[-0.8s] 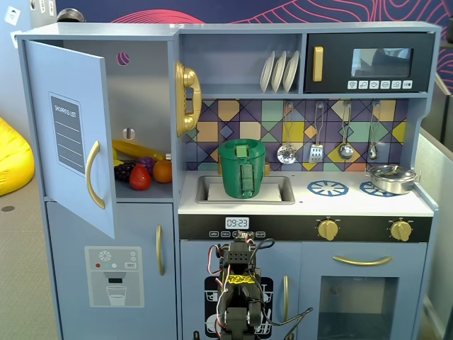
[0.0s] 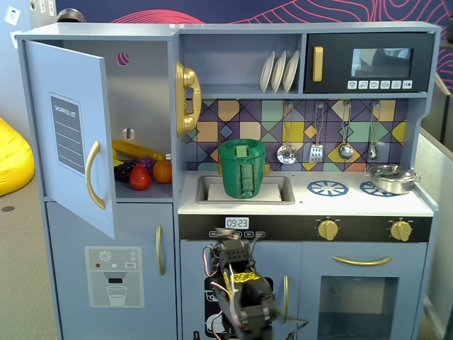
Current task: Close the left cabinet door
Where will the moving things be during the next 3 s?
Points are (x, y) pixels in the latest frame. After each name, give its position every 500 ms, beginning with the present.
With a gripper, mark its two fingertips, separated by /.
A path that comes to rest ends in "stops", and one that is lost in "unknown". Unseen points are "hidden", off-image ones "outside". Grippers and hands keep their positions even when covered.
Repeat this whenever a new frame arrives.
blue cabinet door with shopping list: (72, 132) (72, 132) (72, 132) (72, 132) (92, 127) (102, 120) (102, 120)
black robot gripper: (224, 242)/(224, 253) (143, 245)/(143, 256) (62, 247)/(61, 259) (57, 227)/(54, 239) (111, 200)/(106, 210) (144, 180)/(137, 188) (206, 214)/(202, 222)

